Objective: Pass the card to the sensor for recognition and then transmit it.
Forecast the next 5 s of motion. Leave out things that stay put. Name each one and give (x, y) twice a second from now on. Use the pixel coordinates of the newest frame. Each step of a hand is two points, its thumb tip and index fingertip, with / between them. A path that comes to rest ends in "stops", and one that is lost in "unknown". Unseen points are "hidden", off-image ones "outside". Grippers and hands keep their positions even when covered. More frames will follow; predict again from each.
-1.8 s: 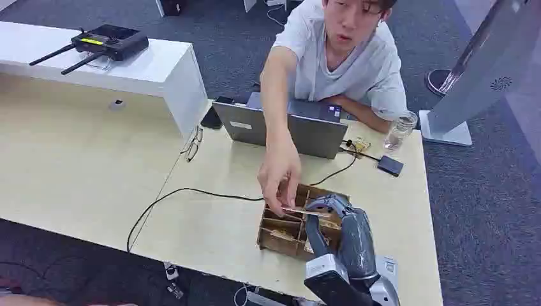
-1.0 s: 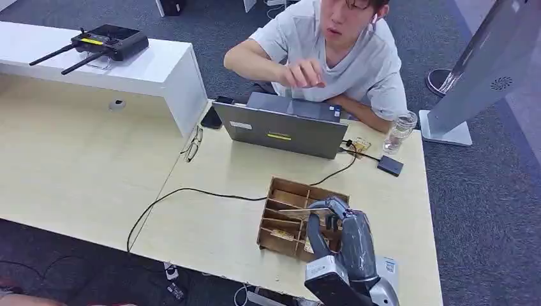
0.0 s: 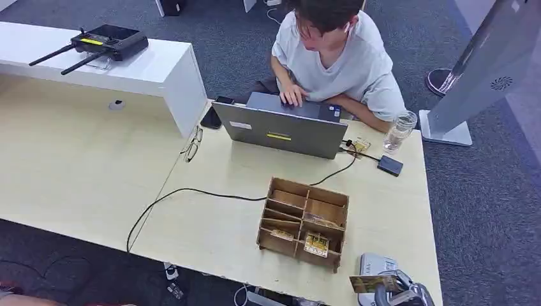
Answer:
yellow printed card: (374, 284) (373, 279) (372, 274) (372, 270) (390, 271) (404, 273) (401, 277) (390, 276) (381, 276) (380, 272) (376, 254)
robot hand: (380, 287)/(377, 275) (378, 283)/(375, 271) (376, 278)/(373, 268) (374, 274)/(370, 265) (390, 275)/(385, 265) (401, 276)/(397, 266) (400, 278)/(395, 269) (390, 278)/(384, 268) (382, 278)/(376, 268) (381, 275)/(376, 265) (380, 258)/(375, 249)

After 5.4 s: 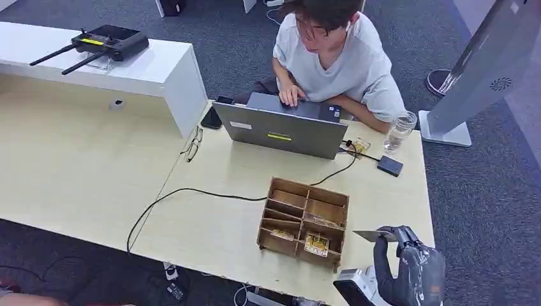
yellow printed card: (375, 236) (360, 212) (329, 185) (293, 154) (256, 121) (276, 76) (301, 82) (308, 86) stops
robot hand: (381, 239)/(377, 230) (369, 216)/(363, 207) (338, 188)/(333, 178) (306, 182)/(313, 153) (279, 191)/(306, 131) (285, 216)/(307, 152) (294, 231)/(306, 172) (298, 241)/(301, 185) (302, 246)/(300, 194) (305, 248)/(302, 197) (317, 244)/(317, 196)
human hand on the left: (305, 96)/(296, 105) (296, 81)/(289, 85) (299, 123)/(282, 139) (289, 138)/(272, 165) (264, 108)/(259, 137) (282, 65)/(272, 88) (302, 75)/(292, 87) (309, 81)/(303, 93) (316, 80)/(309, 92) stops
human hand on the right: (328, 100)/(321, 103) (328, 100)/(321, 103) (328, 100)/(321, 103) (328, 100)/(321, 103) (328, 100)/(321, 103) (312, 93)/(306, 99) (311, 83)/(302, 97) (313, 81)/(302, 96) (313, 84)/(307, 96) (310, 85)/(306, 98) (309, 86)/(308, 98)

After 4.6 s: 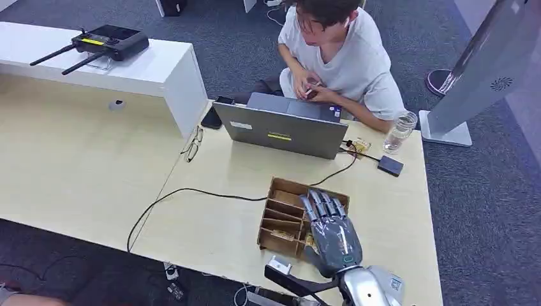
robot hand: (306, 249)/(303, 197) (320, 243)/(321, 196) (331, 241)/(333, 194) (336, 233)/(339, 204) (337, 223)/(340, 210) (335, 225)/(334, 213) (328, 249)/(326, 238) (322, 264)/(323, 235) (316, 275)/(321, 223) (315, 275)/(319, 219) (315, 274)/(318, 219)
human hand on the left: (318, 80)/(307, 91) (317, 81)/(307, 91) (311, 84)/(302, 98) (304, 89)/(297, 105) (302, 90)/(296, 105) (303, 90)/(296, 104) (303, 88)/(295, 102) stops

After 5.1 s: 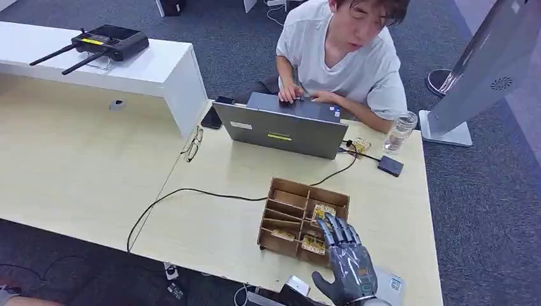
yellow printed card: (314, 244) (314, 244) (314, 244) (314, 244) (314, 244) (314, 245) (314, 244) (314, 232) (316, 214) (315, 190) (310, 166)
robot hand: (315, 274)/(318, 220) (314, 270)/(314, 224) (313, 269)/(312, 226) (312, 269)/(311, 227) (311, 266)/(310, 229) (312, 254)/(311, 235) (313, 248)/(311, 237) (310, 237)/(310, 225) (320, 219)/(320, 210) (319, 194)/(317, 184) (310, 170)/(309, 159)
human hand on the left: (302, 91)/(295, 99) (302, 91)/(295, 98) (302, 91)/(295, 98) (301, 91)/(295, 98) (301, 91)/(294, 98) (300, 92)/(292, 98) (300, 92)/(292, 98) (301, 87)/(292, 93) (291, 68)/(286, 65) (306, 140)/(273, 162) (301, 155)/(291, 170)

